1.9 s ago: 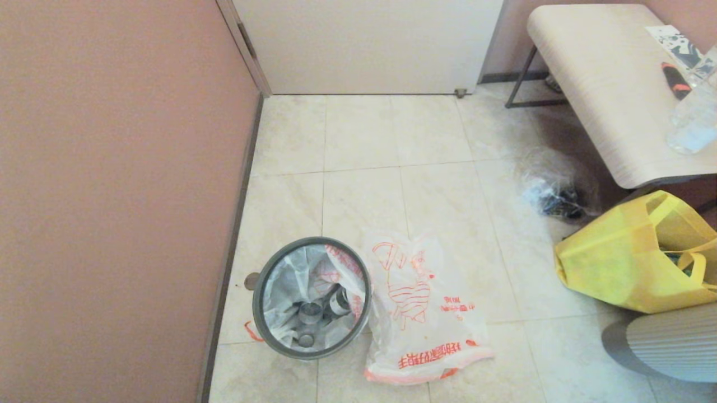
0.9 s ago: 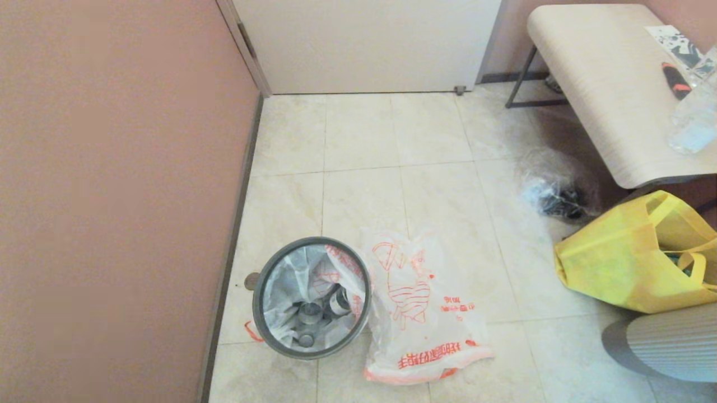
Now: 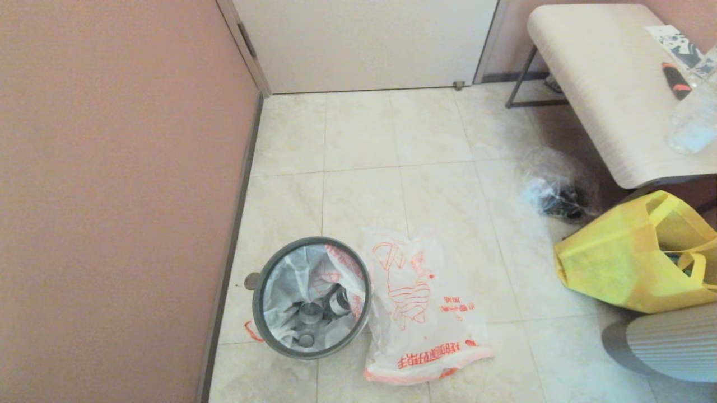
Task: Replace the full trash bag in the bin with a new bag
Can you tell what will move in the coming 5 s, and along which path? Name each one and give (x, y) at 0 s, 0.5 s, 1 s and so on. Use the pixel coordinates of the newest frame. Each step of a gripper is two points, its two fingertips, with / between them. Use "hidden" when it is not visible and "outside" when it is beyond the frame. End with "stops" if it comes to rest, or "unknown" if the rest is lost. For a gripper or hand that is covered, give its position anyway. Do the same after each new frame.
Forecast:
gray bin rim ring: (311, 298) (311, 298) (311, 298) (311, 298) (311, 298) (312, 298) (315, 297) (318, 296) (320, 301) (355, 310) (461, 318)
robot's right gripper: outside (671, 196)/(672, 196) (499, 183)/(500, 183) (441, 221)/(442, 221) (395, 249)/(403, 247) (358, 271)/(389, 258) (361, 271)/(385, 261) (372, 263)/(373, 263) (361, 256)/(362, 255) (398, 270)/(400, 270) (524, 286)/(526, 285)

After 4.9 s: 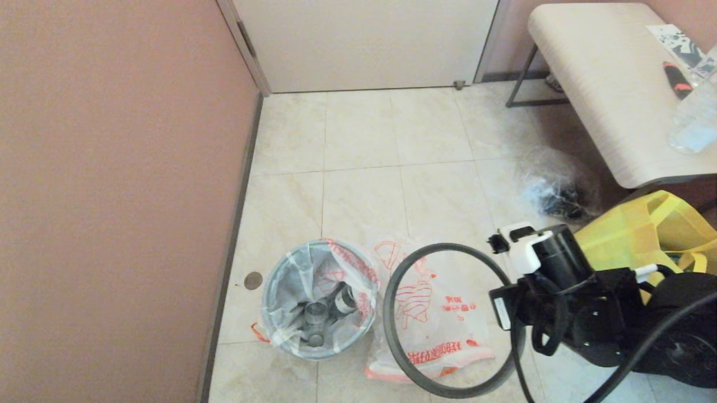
gray bin rim ring: (454, 320) (511, 306) (534, 316) (543, 333) (538, 341) stops
robot's right gripper: (510, 283)/(511, 283) (574, 286)/(576, 286) (600, 293)/(602, 293) (587, 315)/(598, 314) (587, 336)/(624, 332) (596, 347)/(627, 341) (605, 299)/(606, 299) (603, 251)/(604, 251) (713, 259)/(714, 259) outside outside

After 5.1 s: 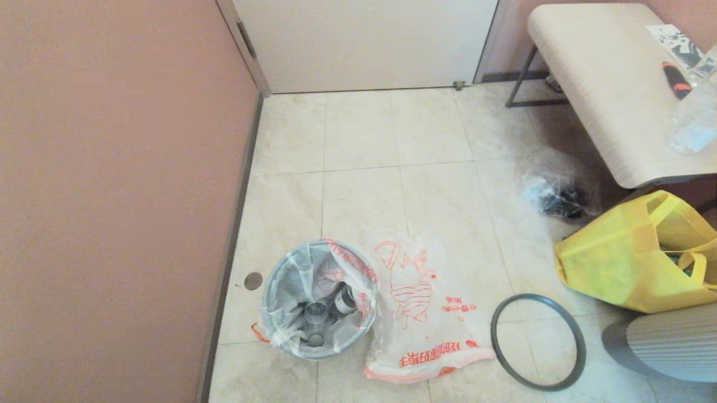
robot's left gripper: outside outside outside outside outside (16, 401)/(18, 401) (114, 349)/(116, 349) (219, 331)/(220, 331) (272, 318)/(273, 318) (272, 323)/(273, 323) (261, 320)/(262, 319)

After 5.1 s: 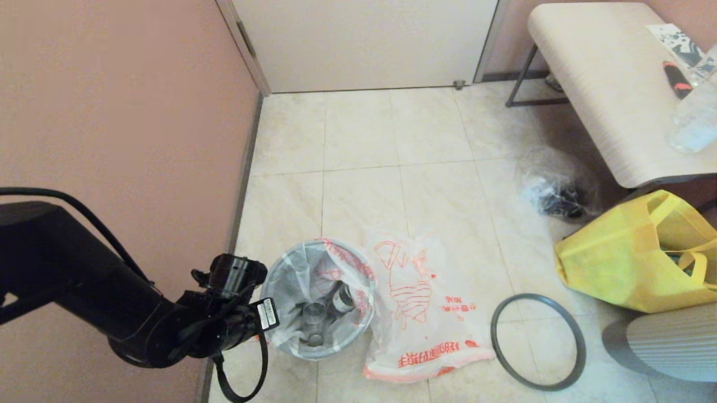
round black trash bin: (317, 299) (324, 296) (340, 289) (357, 279) (361, 276) (362, 276) (365, 275) (365, 275) (365, 276) (363, 277) (358, 282)
translucent bag filled with trash: (316, 299) (323, 296) (339, 289) (356, 279) (360, 276) (362, 276) (365, 275) (365, 275) (363, 276) (360, 277) (356, 283)
empty white bag with red print: (425, 312) (426, 311) (430, 309) (437, 305) stops
robot's left gripper: (258, 320)/(258, 320) (245, 321)/(246, 320) (270, 309)/(271, 308) (300, 285)/(300, 285) (300, 302)/(303, 301) (284, 306)/(310, 298) (283, 309)/(317, 299) (289, 308)/(308, 302) (292, 304)/(293, 304) (293, 302)/(293, 302) (292, 309)/(293, 309)

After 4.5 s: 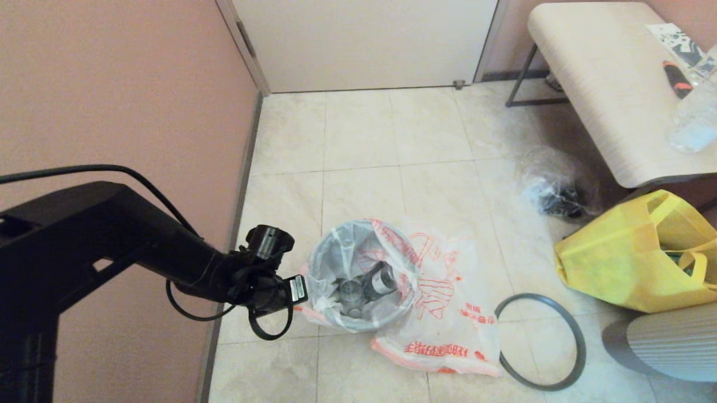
round black trash bin: (363, 276) (358, 282) (354, 287) (351, 290) (349, 293) (352, 281) stops
translucent bag filled with trash: (361, 276) (356, 282) (351, 288) (350, 291) (349, 294) (352, 281) (349, 287) stops
robot's left gripper: (292, 302)/(293, 302) (292, 309)/(293, 309) (307, 309)/(308, 309) (308, 322)/(309, 322) (323, 304)/(324, 304) (334, 280)/(335, 280) (327, 303)/(328, 303) (311, 311)/(311, 311) (313, 308)/(314, 308) stops
robot's right gripper: outside outside outside outside outside outside outside outside outside (632, 253)/(633, 252) (483, 215)/(484, 214)

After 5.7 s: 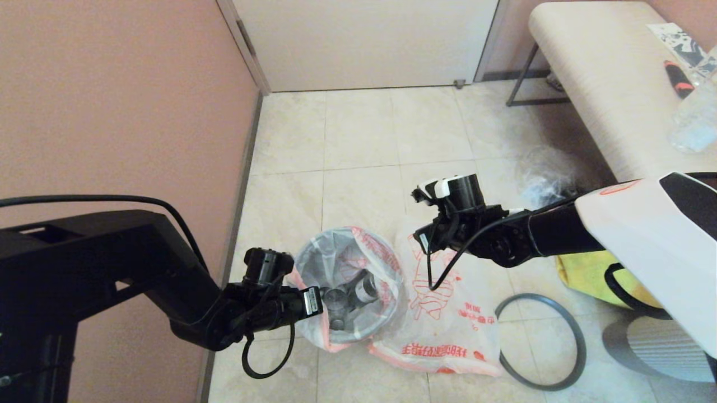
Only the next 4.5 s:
robot's left gripper: (319, 304)/(320, 304) (318, 303)/(319, 303) (318, 300)/(319, 299) (317, 299)/(318, 299) (318, 292)/(319, 292) (321, 288)/(322, 288) (324, 276)/(324, 276) (312, 252)/(313, 252) (305, 243)/(305, 243) (306, 246)/(306, 246)
robot's right gripper: (418, 232)/(443, 220) (393, 246)/(425, 229) (383, 260)/(417, 239) (391, 260)/(405, 251) (389, 262)/(391, 261) (390, 264)/(391, 263) (391, 262)/(393, 261) (393, 262)/(394, 261) (393, 261)/(394, 259) (380, 259)/(398, 247)

